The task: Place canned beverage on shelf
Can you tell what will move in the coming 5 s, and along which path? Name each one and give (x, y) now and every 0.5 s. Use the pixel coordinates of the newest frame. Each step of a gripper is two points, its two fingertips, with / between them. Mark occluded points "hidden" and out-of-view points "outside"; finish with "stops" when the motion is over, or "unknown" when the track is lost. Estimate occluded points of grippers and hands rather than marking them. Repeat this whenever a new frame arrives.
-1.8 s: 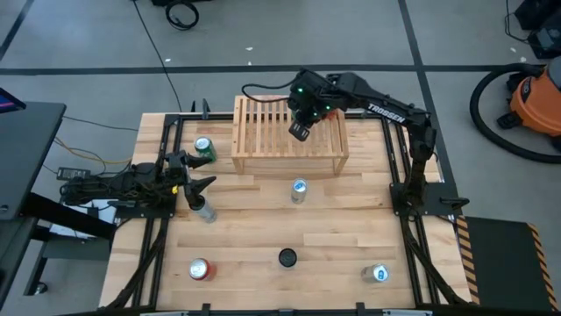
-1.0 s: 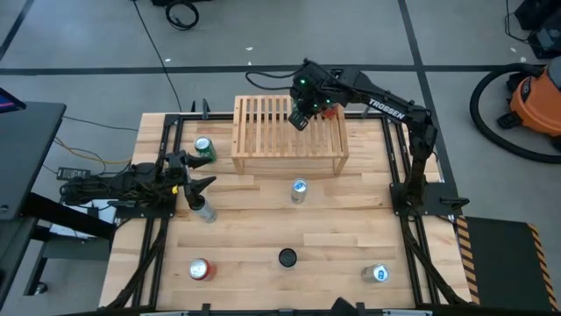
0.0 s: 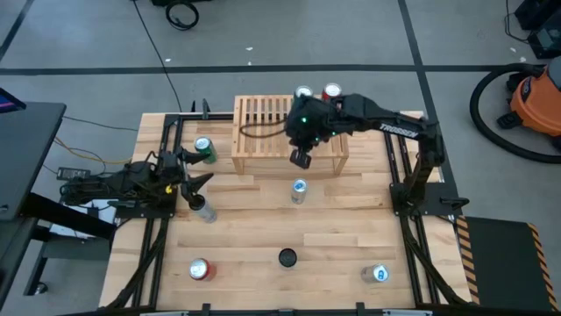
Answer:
robot's left gripper: (210, 155)/(214, 173) (212, 159)/(213, 178) (197, 162)/(195, 183) (201, 175)/(200, 193) (192, 180)/(195, 198) (192, 189)/(196, 208) (197, 193)/(202, 213) stops
robot's right gripper: (291, 144)/(291, 144) (289, 169)/(289, 169) (287, 170)/(287, 170) (284, 171)/(284, 170) (284, 174)/(284, 173) (285, 186)/(285, 186) stops

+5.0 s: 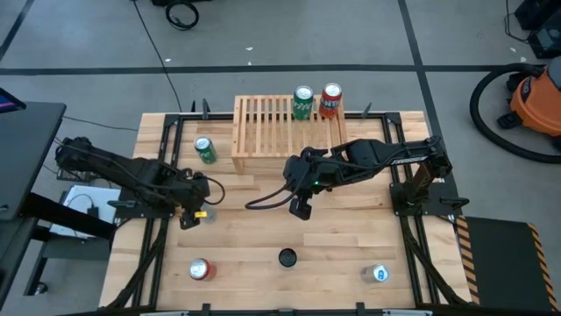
silver can with black top: (202, 208) (209, 205) (217, 202) (232, 195) (232, 193) (233, 191) (233, 191) (242, 172) (254, 131) (262, 112) (268, 114)
robot's left gripper: (199, 197)/(202, 212) (203, 192)/(206, 207) (210, 191)/(212, 206) (223, 182)/(225, 198) (228, 181)/(229, 198) (229, 178)/(230, 195) (233, 176)/(234, 196) (223, 169)/(223, 189) (213, 158)/(212, 180) (205, 149)/(204, 172) (199, 148)/(198, 171)
robot's right gripper: (285, 189)/(285, 188) (284, 200)/(286, 187) (272, 208)/(275, 188) (248, 209)/(250, 189) (232, 202)/(236, 183) (233, 201)/(236, 185) (234, 202)/(236, 187) (246, 190)/(251, 175) (251, 134)/(261, 122) (257, 115)/(270, 108) (263, 118)/(277, 112)

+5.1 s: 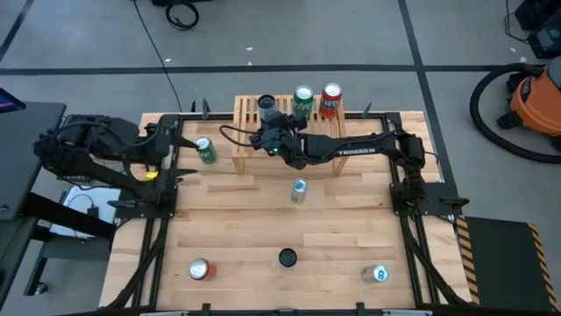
robot's left gripper: (199, 148)/(198, 171) (200, 148)/(199, 171) (200, 148)/(199, 171) (200, 148)/(199, 171) (198, 145)/(199, 167) (194, 130)/(200, 150) (192, 125)/(201, 144) stops
robot's right gripper: (264, 118)/(277, 112) (262, 120)/(279, 112) (259, 121)/(277, 111) (265, 111)/(285, 99) (281, 88)/(300, 73) (284, 83)/(298, 68) (267, 99)/(280, 82) (262, 106)/(275, 90) (259, 107)/(272, 91) stops

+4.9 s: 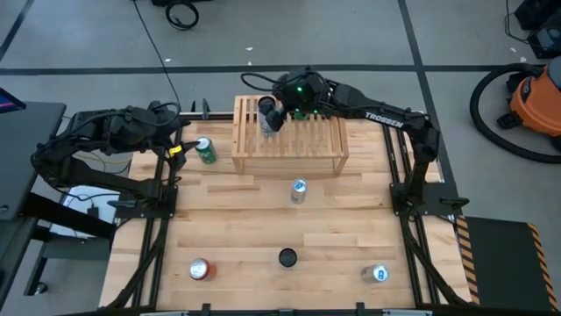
silver can with black top: (267, 116) (268, 115) (269, 115) (270, 114) (272, 110) (276, 107) stops
robot's right gripper: (260, 110)/(273, 95) (259, 110)/(271, 94) (262, 107)/(270, 95) (263, 107)/(268, 94) (268, 106)/(269, 92) (275, 102)/(273, 88) (278, 100)/(276, 86) (276, 102)/(274, 87) (276, 103)/(274, 86) (276, 103)/(274, 86) (275, 101)/(273, 82)

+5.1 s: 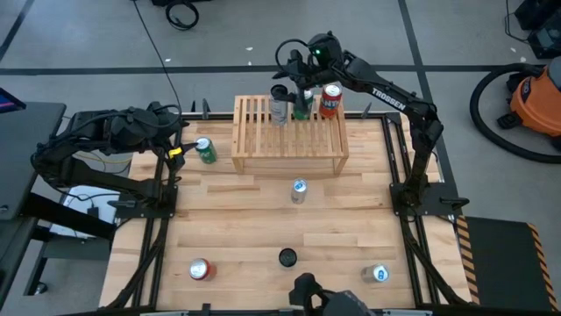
robot's right gripper: (274, 99)/(272, 79) (273, 91)/(273, 71) (274, 81)/(286, 68) (273, 91)/(286, 78) (272, 97)/(284, 84) (274, 98)/(287, 85) (273, 102)/(285, 89) (275, 100)/(284, 89) (274, 102)/(280, 91) stops

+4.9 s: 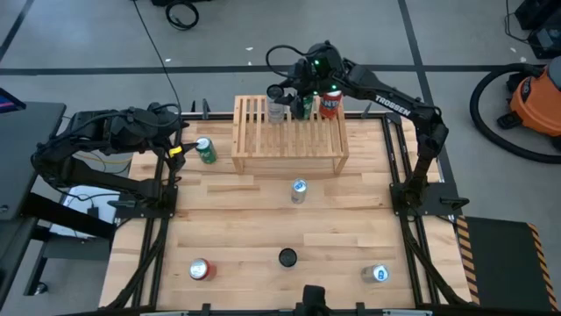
robot's right gripper: (275, 101)/(278, 88) (274, 103)/(277, 90) (274, 103)/(277, 87) (270, 96)/(274, 79) (276, 100)/(278, 80) (275, 134)/(276, 107) (279, 179)/(284, 152) (285, 195)/(300, 176) (291, 192)/(310, 181) (287, 191)/(305, 180) (294, 192)/(312, 180)

